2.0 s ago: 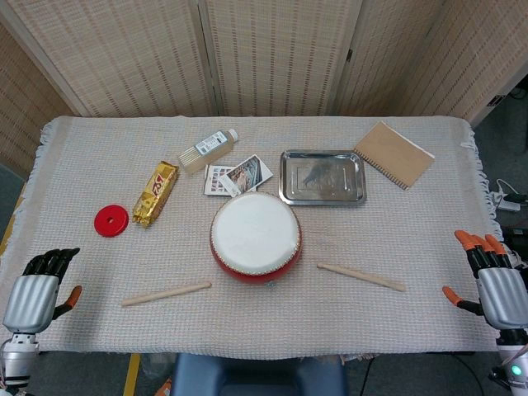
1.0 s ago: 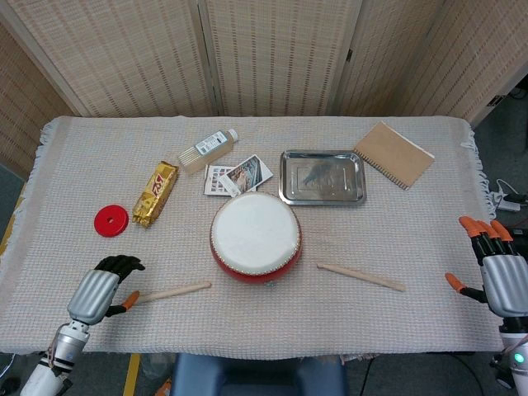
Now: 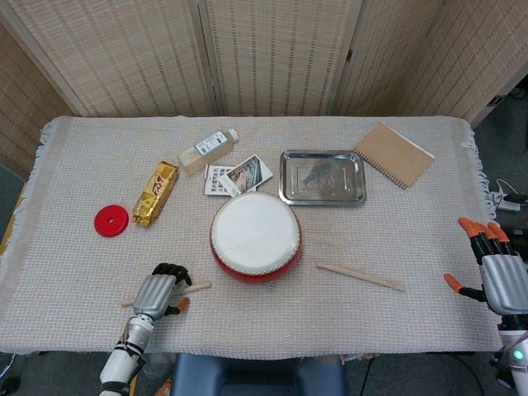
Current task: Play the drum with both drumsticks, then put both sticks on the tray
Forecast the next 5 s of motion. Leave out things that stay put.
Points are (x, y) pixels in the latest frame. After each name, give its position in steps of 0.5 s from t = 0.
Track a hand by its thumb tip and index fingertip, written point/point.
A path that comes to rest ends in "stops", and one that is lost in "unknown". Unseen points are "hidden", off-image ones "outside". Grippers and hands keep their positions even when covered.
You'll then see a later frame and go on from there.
wooden drumstick: (167, 294) (167, 292) (166, 285) (150, 273) (137, 263) (129, 265) (117, 266) (111, 273) (113, 279) (107, 285) (103, 286)
left hand: (187, 299)/(191, 284) (186, 294)/(189, 282) (184, 287)/(186, 279) (163, 271)/(165, 261) (134, 258)/(137, 246) (118, 252)/(131, 242) (96, 252)/(120, 246) (113, 261)/(113, 258) (125, 268)/(117, 268) (127, 276)/(120, 278) (134, 283)/(127, 285)

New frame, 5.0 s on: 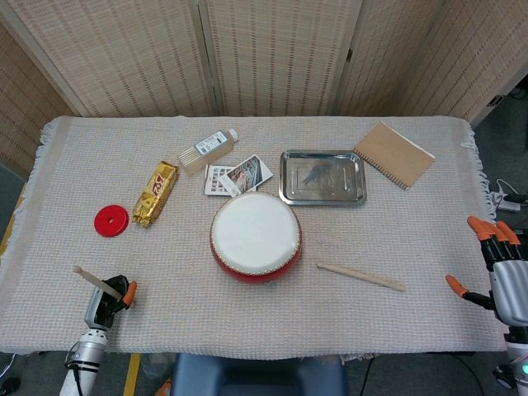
wooden drumstick: (103, 286) (106, 286) (110, 281) (108, 277) (113, 269) (127, 270) (130, 271) stops
wooden drumstick: (361, 277) (361, 277) (361, 277) (361, 277) (361, 277) (361, 277) (361, 277) (359, 269) (357, 252) (361, 239) (364, 232)
left hand: (134, 283)/(127, 285) (139, 286)/(131, 290) (137, 282)/(129, 286) (126, 275)/(117, 275) (123, 265)/(115, 266) (130, 262)/(123, 265) (132, 264)/(126, 266) (132, 264)/(126, 267) (131, 264)/(124, 267) (132, 265)/(125, 267) (135, 267)/(128, 269)
right hand: (447, 276)/(469, 218) (448, 276)/(469, 219) (447, 276)/(469, 218) (441, 280)/(459, 222) (399, 285)/(403, 237) (357, 280)/(352, 253) (341, 276)/(337, 261) (337, 271)/(332, 261) (344, 257)/(335, 248) (363, 236)/(348, 225) (372, 226)/(349, 218)

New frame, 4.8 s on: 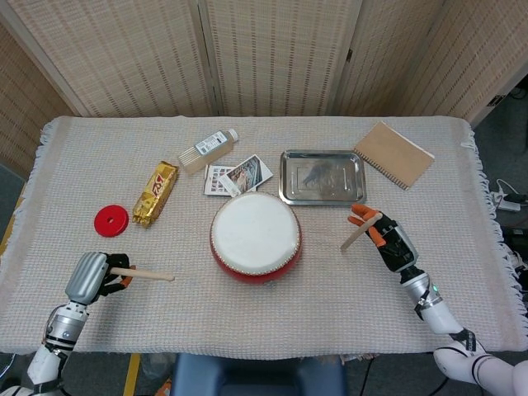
wooden drumstick: (130, 272) (133, 275) (134, 275) (134, 277) (134, 278) (134, 278) (136, 274) (144, 266) (170, 251) (190, 232) (205, 225)
wooden drumstick: (361, 232) (368, 231) (377, 237) (373, 237) (367, 236) (359, 237) (351, 233) (351, 226) (347, 201) (322, 188) (315, 192)
left hand: (134, 266)/(127, 268) (137, 268)/(129, 270) (138, 269)/(131, 270) (139, 270)/(131, 272) (139, 272)/(131, 273) (139, 272)/(132, 274) (140, 267)/(133, 268) (145, 256)/(138, 258) (166, 241)/(159, 241) (181, 225)/(177, 222) (190, 222)/(187, 217)
right hand: (369, 227)/(348, 218) (380, 224)/(350, 219) (377, 226)/(351, 222) (360, 227)/(341, 229) (345, 229)/(333, 236) (343, 231)/(332, 240) (338, 229)/(331, 237) (338, 230)/(337, 229) (335, 210)/(336, 204) (314, 198)/(312, 191) (304, 203)/(302, 197)

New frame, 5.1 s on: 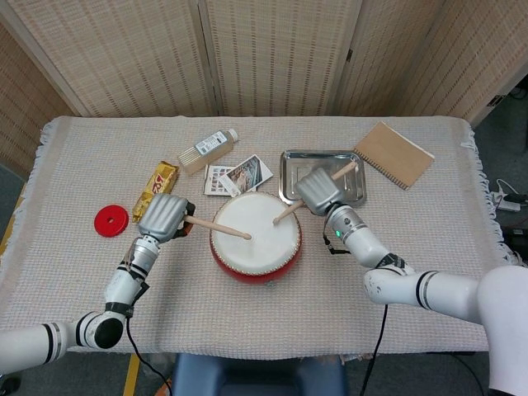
wooden drumstick: (207, 224) (214, 229) (203, 219) (206, 224) (209, 225) (210, 226) (208, 223) (211, 224) (206, 219) (190, 214) (172, 217)
wooden drumstick: (315, 193) (307, 193) (303, 199) (301, 195) (296, 194) (296, 192) (297, 196) (298, 195) (297, 197) (306, 192) (335, 176)
left hand: (191, 222)/(188, 217) (199, 224)/(196, 221) (188, 217)/(184, 212) (190, 221)/(187, 216) (193, 221)/(190, 217) (194, 222)/(190, 219) (192, 220)/(188, 216) (194, 221)/(190, 217) (189, 216)/(185, 213) (176, 212)/(171, 208) (160, 217)/(154, 213)
right hand: (303, 204)/(301, 197) (298, 205)/(295, 198) (293, 209)/(290, 203) (292, 205)/(288, 199) (287, 204)/(284, 198) (288, 203)/(284, 196) (288, 206)/(285, 200) (289, 206)/(286, 199) (288, 207)/(285, 201) (297, 202)/(294, 195) (323, 182)/(324, 176)

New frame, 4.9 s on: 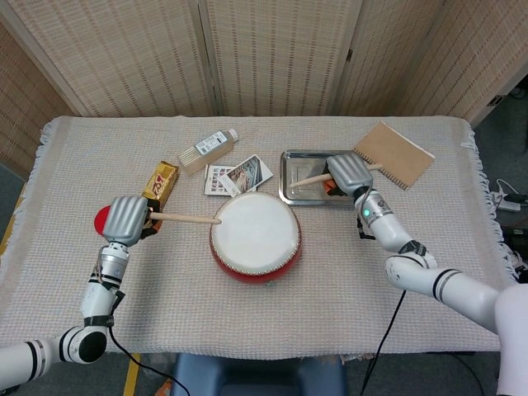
wooden drumstick: (173, 217) (162, 219) (157, 219) (158, 219) (164, 218) (185, 221) (206, 221) (223, 220) (233, 219) stops
wooden drumstick: (337, 176) (322, 177) (328, 181) (334, 183) (335, 194) (335, 199) stops
left hand: (161, 216)/(155, 213) (152, 219)/(146, 215) (147, 220)/(140, 216) (147, 220)/(141, 215) (152, 219)/(147, 213) (171, 218)/(165, 213) (187, 217)/(183, 212) (204, 216)/(201, 210) (213, 214)/(209, 209) stops
right hand: (324, 182)/(326, 176) (313, 183)/(314, 176) (319, 187)/(318, 177) (325, 192)/(321, 175) (324, 193)/(319, 156) (310, 198)/(300, 159) (288, 215)/(274, 176) (259, 232)/(242, 195) (237, 230)/(230, 210) (231, 222)/(229, 211) (231, 220)/(230, 210)

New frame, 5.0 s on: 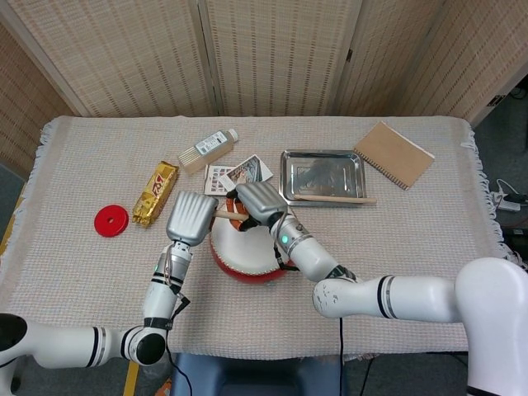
wooden drumstick: (237, 217) (237, 215) (237, 215) (237, 215) (239, 214) (250, 209) (285, 201) (323, 191) (332, 185) (333, 187) (337, 187)
left hand: (215, 215)/(213, 210) (215, 215)/(213, 192) (213, 215)/(212, 184) (209, 213)/(208, 179) (204, 211)/(205, 169) (193, 210)/(197, 166) (174, 209)/(177, 165) (153, 212)/(157, 165) (143, 213)/(140, 167) (138, 215)/(134, 171) (135, 215)/(130, 171)
right hand: (231, 220)/(229, 210) (234, 219)/(232, 209) (236, 218)/(234, 209) (238, 219)/(237, 210) (242, 219)/(240, 210) (255, 215)/(254, 206) (291, 207)/(290, 198) (326, 196)/(324, 186) (333, 190)/(331, 181) stops

